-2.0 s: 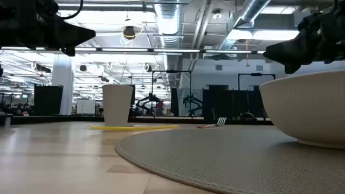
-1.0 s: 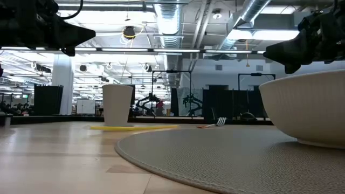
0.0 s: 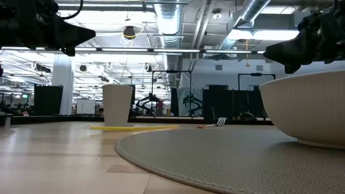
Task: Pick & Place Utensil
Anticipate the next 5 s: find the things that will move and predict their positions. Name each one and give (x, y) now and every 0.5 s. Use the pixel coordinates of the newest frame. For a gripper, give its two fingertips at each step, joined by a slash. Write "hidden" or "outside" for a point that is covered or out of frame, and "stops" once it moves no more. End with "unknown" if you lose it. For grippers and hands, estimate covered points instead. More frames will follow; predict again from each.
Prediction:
robot's left gripper: (95, 34)/(95, 34) (95, 34)/(95, 34) (95, 34)/(95, 34) (95, 34)/(95, 34) (95, 34)/(95, 34) (95, 34)/(95, 34) (95, 34)/(95, 34) (95, 34)/(95, 34) (95, 33)/(95, 33) (94, 20)/(94, 20) (96, 9)/(94, 5)
robot's right gripper: (266, 49)/(263, 53) (266, 49)/(263, 53) (266, 49)/(263, 53) (266, 49)/(263, 53) (266, 49)/(263, 53) (266, 49)/(263, 53) (266, 49)/(263, 53) (266, 49)/(263, 53) (266, 49)/(263, 53) (266, 44)/(263, 48) (281, 1)/(275, 8)

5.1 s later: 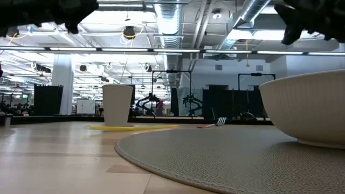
white ribbed bowl: (333, 108) (333, 108) (333, 108) (333, 108) (333, 108) (333, 108) (330, 105) (307, 83) (264, 35) (241, 65) (252, 74)
round gray placemat: (253, 159) (253, 159) (253, 159) (253, 159) (253, 159) (253, 159) (249, 160) (222, 163) (186, 165) (191, 165) (194, 165)
robot's left gripper: (99, 5)/outside (123, 18)/(124, 14) (123, 17)/(124, 12) (121, 2)/outside outside outside outside outside outside (122, 1)/outside (122, 2)/outside
robot's right gripper: outside/(274, 4) (257, 24)/(253, 33) (295, 58)/(284, 71) (321, 40)/(305, 65) outside/(339, 54) outside outside (325, 53)/(322, 55) outside (302, 77)/(297, 78) outside/(316, 72)

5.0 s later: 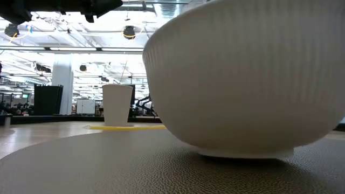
white ribbed bowl: (252, 74) (258, 80) (261, 84) stops
robot's left gripper: (122, 2)/outside (122, 2)/outside (123, 5)/outside (123, 4)/outside (151, 14)/(152, 7) (121, 28)/(114, 17) outside outside outside outside outside
robot's right gripper: outside/(316, 72) outside/(316, 25) outside (242, 19)/(239, 23) (228, 71)/(227, 72) (223, 97)/(223, 97) (220, 97)/(220, 98) stops

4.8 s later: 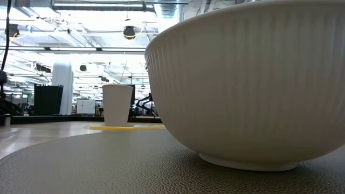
white ribbed bowl: (261, 84) (261, 84) (261, 84) (253, 79) (245, 84) (253, 86) (278, 67) (267, 72) (279, 86) (274, 95) (276, 97)
green-handled spoon: hidden (70, 2) (162, 5) hidden hidden hidden hidden hidden (197, 107) (226, 92) (271, 100)
robot's left gripper: outside outside outside (244, 0)/outside (245, 30)/(245, 28) (246, 30)/(245, 22) (246, 32)/(245, 24) (230, 43)/(230, 43) (235, 41)/(235, 41) (217, 39)/(217, 39) (204, 67)/(204, 67)
robot's right gripper: (220, 97)/(220, 97) (218, 95)/(219, 96) (218, 94)/(218, 95) (218, 95)/(218, 95) (218, 95)/(218, 95) (218, 95)/(218, 95) (218, 95)/(218, 95) (218, 95)/(218, 95) (214, 77)/(213, 78) (262, 22)/(258, 25) (251, 64)/(251, 64)

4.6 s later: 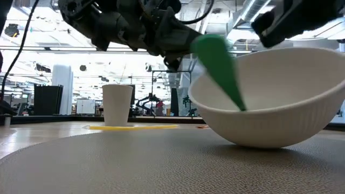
white ribbed bowl: (272, 97) (277, 97) (282, 96) (274, 101) (258, 103) (251, 103) stops
round gray placemat: (194, 165) (189, 165) (184, 164) stops
green-handled spoon: (233, 89) (280, 103) (327, 118) (328, 88) (306, 70) (295, 66) stops
robot's left gripper: (209, 43)/(209, 42) (206, 69)/(206, 69) (208, 32)/(208, 31) (201, 13)/(201, 13) (202, 15)/(202, 15) (204, 27)/(204, 27) (172, 10)/(172, 6) outside outside outside outside
robot's right gripper: (266, 38)/(264, 39) (247, 65)/(247, 65) (238, 66)/(238, 66) (250, 39)/(250, 39) (228, 67)/(228, 67) (221, 8)/(221, 8) (219, 56)/(218, 56) (218, 105)/(216, 103) (207, 124)/(204, 121) (203, 109)/(201, 107) (212, 125)/(208, 123)

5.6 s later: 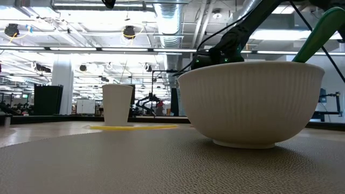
white ribbed bowl: (251, 103) (251, 103) (251, 103) (251, 103) (252, 104) (253, 105) (257, 104) (260, 105) stops
green-handled spoon: (295, 66) (295, 66) (295, 66) (295, 66) (291, 67) (285, 68) (252, 70) (246, 72) stops
orange-handled fork: (208, 124) (203, 119) (203, 92) (205, 38) (204, 49) (202, 77) (208, 93) stops
robot's left gripper: outside outside (134, 5)/(133, 2) (133, 13)/(132, 9) (134, 12)/(132, 8) (134, 11)/(133, 7) (134, 10)/(133, 6) (134, 10)/(133, 6) (135, 10)/(133, 6) (133, 25)/(133, 23) (127, 62)/(128, 61)
robot's right gripper: (212, 128)/(212, 128) (205, 118)/(205, 118) (198, 84)/(198, 84) (187, 25)/(187, 25) (185, 17)/(185, 17) (190, 68)/(190, 68) (192, 81)/(192, 83) (197, 61)/(196, 67) (211, 7)/(209, 14) (230, 1)/(229, 6) (233, 43)/(233, 45)

